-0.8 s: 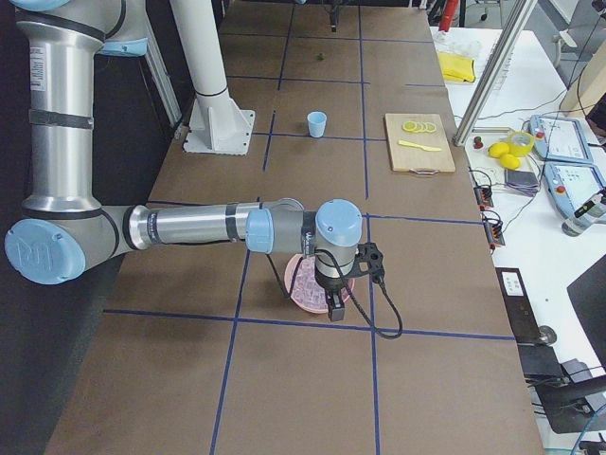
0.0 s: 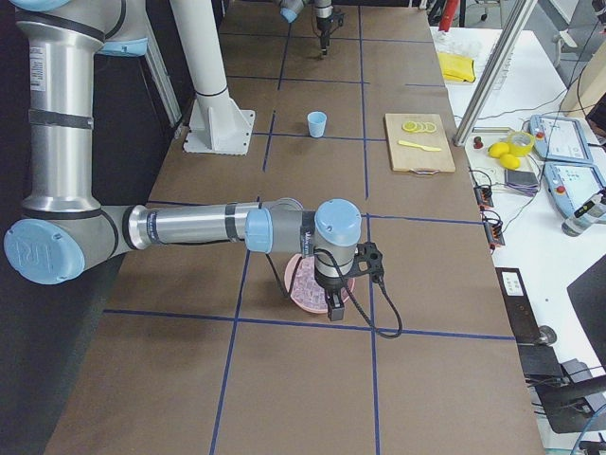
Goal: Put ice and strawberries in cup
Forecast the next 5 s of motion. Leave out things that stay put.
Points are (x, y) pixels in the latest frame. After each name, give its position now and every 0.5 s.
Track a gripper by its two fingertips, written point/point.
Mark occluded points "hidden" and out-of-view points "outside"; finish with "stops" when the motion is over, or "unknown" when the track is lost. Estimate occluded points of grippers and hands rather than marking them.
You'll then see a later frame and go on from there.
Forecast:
small strawberry: (321, 56) (321, 56) (321, 55) (321, 52) (320, 49) (320, 49) (320, 63) (321, 76) (321, 92) (322, 109) (320, 114)
left gripper (near arm): (336, 319)/(336, 313) (335, 319)/(335, 313) (334, 319)/(334, 313) (333, 319)/(333, 312) (331, 319)/(331, 312) (330, 319)/(330, 312) (326, 319)/(326, 312) stops
right gripper (far arm): (324, 55)/(324, 51) (322, 57)/(322, 53) (321, 58)/(321, 54) (321, 54)/(321, 51) (320, 51)/(320, 48) (320, 51)/(320, 48) (320, 64)/(320, 62) (321, 78)/(321, 75) (321, 94)/(321, 90) (322, 111)/(322, 107) (322, 111)/(322, 107)

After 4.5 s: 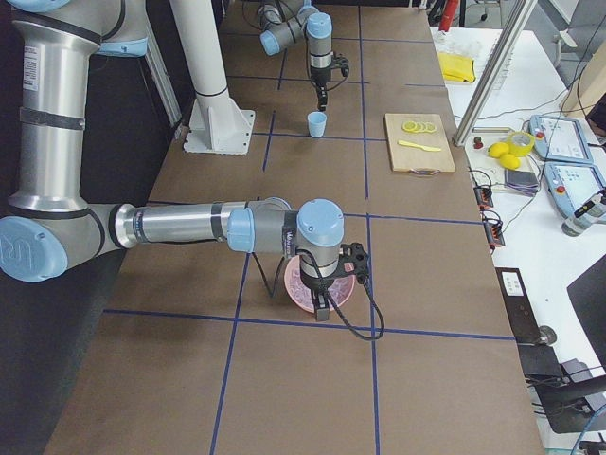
small strawberry: (322, 109) (320, 114) (319, 118) stops
right gripper (far arm): (322, 111)/(322, 107) (322, 111)/(322, 107) (322, 112)/(322, 107) (322, 108)/(322, 104) (323, 90)/(323, 86) outside outside outside outside outside outside

